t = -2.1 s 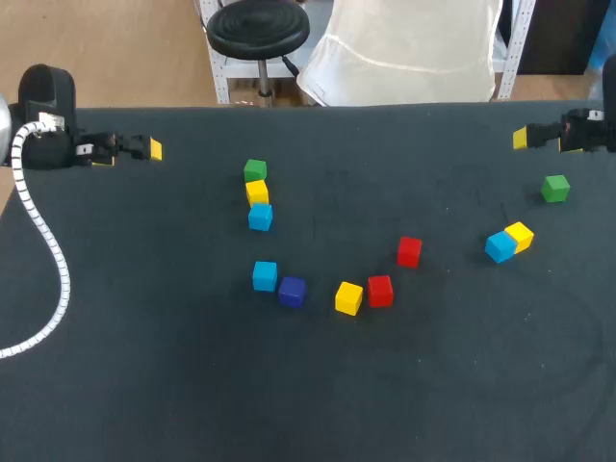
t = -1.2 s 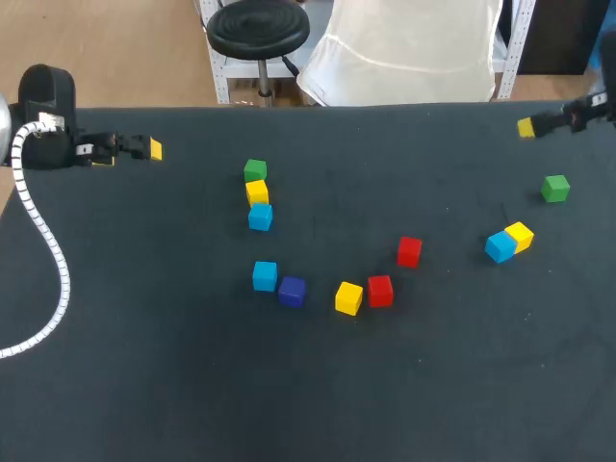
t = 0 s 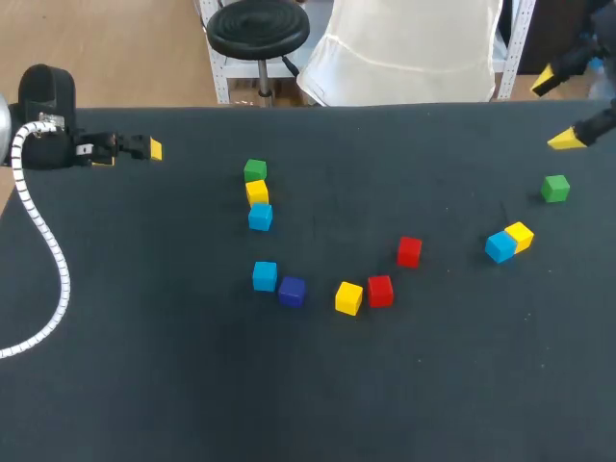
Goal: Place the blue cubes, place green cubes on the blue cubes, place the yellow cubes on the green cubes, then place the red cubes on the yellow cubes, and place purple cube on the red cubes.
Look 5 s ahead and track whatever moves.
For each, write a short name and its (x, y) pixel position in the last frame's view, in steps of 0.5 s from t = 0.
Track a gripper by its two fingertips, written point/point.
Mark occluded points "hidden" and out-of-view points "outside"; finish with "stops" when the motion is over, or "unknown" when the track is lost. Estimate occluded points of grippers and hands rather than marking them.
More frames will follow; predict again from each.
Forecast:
robot's left gripper: (112, 159)/(156, 153) (112, 159)/(156, 153) (112, 159)/(156, 153) (112, 159)/(156, 153) (112, 158)/(156, 153) (116, 161)/(157, 169) (119, 164)/(144, 198) (138, 158)/(138, 208) (185, 191)/(174, 245) stops
robot's right gripper: (551, 143)/(534, 95) (560, 151)/(527, 109) (561, 154)/(521, 119) (566, 146)/(528, 111) (572, 158)/(538, 121) stops

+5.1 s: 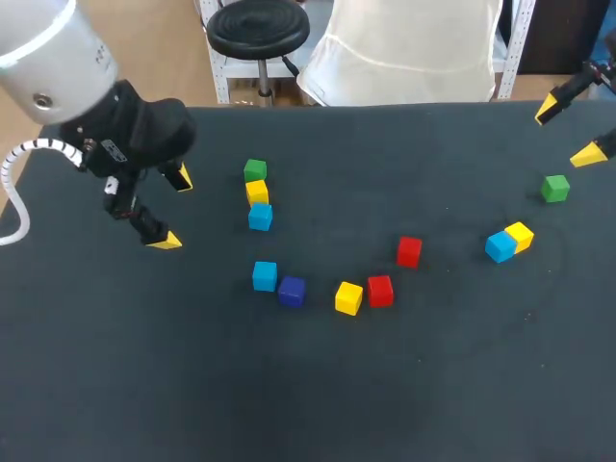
light blue cube: (265, 276) (265, 276) (265, 276) (265, 276) (265, 276) (265, 276) (278, 263) (292, 250) (310, 237) (339, 225) (349, 225)
robot's left gripper: (184, 189)/(174, 242) (188, 191)/(175, 245) (248, 202)/(229, 255) (277, 213)/(264, 261) (269, 238)/(259, 286) (263, 252)/(253, 299) (262, 262)/(255, 293) (276, 257)/(273, 273) (305, 229)/(305, 244) (336, 217)/(337, 229) (345, 218)/(346, 230)

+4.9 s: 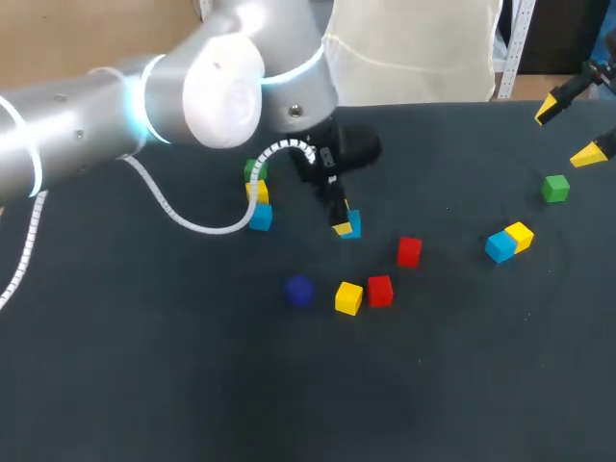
robot's left gripper: (345, 217)/(346, 230) (341, 219)/(342, 232) (340, 221)/(341, 234) (339, 223)/(340, 236) (340, 223)/(341, 235) (340, 223)/(341, 235) (341, 222)/(342, 234) (339, 221)/(340, 236) (337, 212)/(339, 239) (316, 198)/(316, 232) (297, 205)/(289, 239)

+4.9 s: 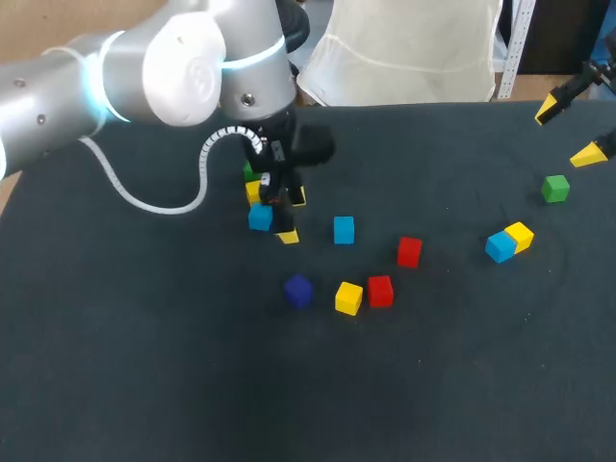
light blue cube: (260, 217) (260, 217) (260, 217) (260, 217) (260, 217) (260, 217) (270, 217) (299, 217) (310, 222) (316, 228) (317, 229)
robot's left gripper: (299, 205)/(292, 239) (289, 201)/(277, 235) (278, 202)/(266, 235) (268, 203)/(258, 237) (258, 202)/(249, 236) (261, 206)/(254, 232) (266, 212)/(264, 223) (297, 209)/(297, 221) (306, 214)/(307, 225) (313, 221)/(313, 232) (315, 221)/(315, 232)

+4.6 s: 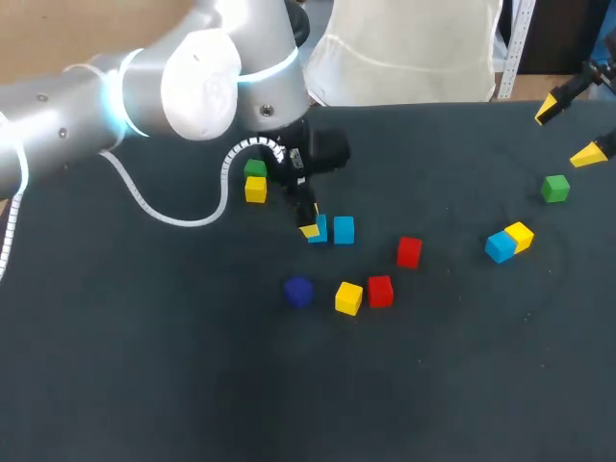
robot's left gripper: (314, 221)/(313, 232) (315, 221)/(314, 232) (315, 221)/(314, 232) (313, 222)/(313, 233) (313, 222)/(312, 233) (311, 222)/(310, 234) (311, 218)/(310, 240) (312, 207)/(311, 240) (292, 199)/(289, 233) (273, 209)/(271, 246) (264, 206)/(264, 243)

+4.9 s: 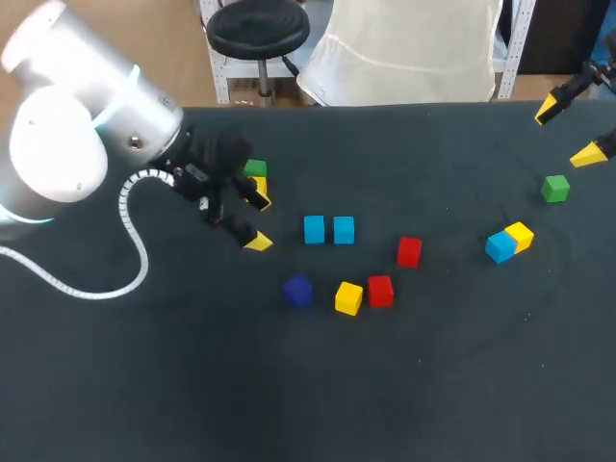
light blue cube: (500, 246) (500, 246) (500, 246) (500, 246) (500, 246) (500, 246) (500, 246) (501, 250) (501, 253) (504, 255) (507, 257)
yellow cube: (518, 237) (518, 237) (518, 237) (518, 237) (518, 237) (518, 237) (518, 237) (518, 238) (521, 240) (525, 241) (529, 243)
robot's right gripper: (570, 161)/(539, 122) (570, 161)/(539, 122) (586, 165)/(544, 126) (564, 206)/(516, 170) (538, 248)/(495, 209) (532, 263)/(492, 226) (526, 267)/(488, 234) (519, 256)/(501, 239) (520, 261)/(498, 240) (524, 276)/(496, 247) (533, 276)/(508, 248)

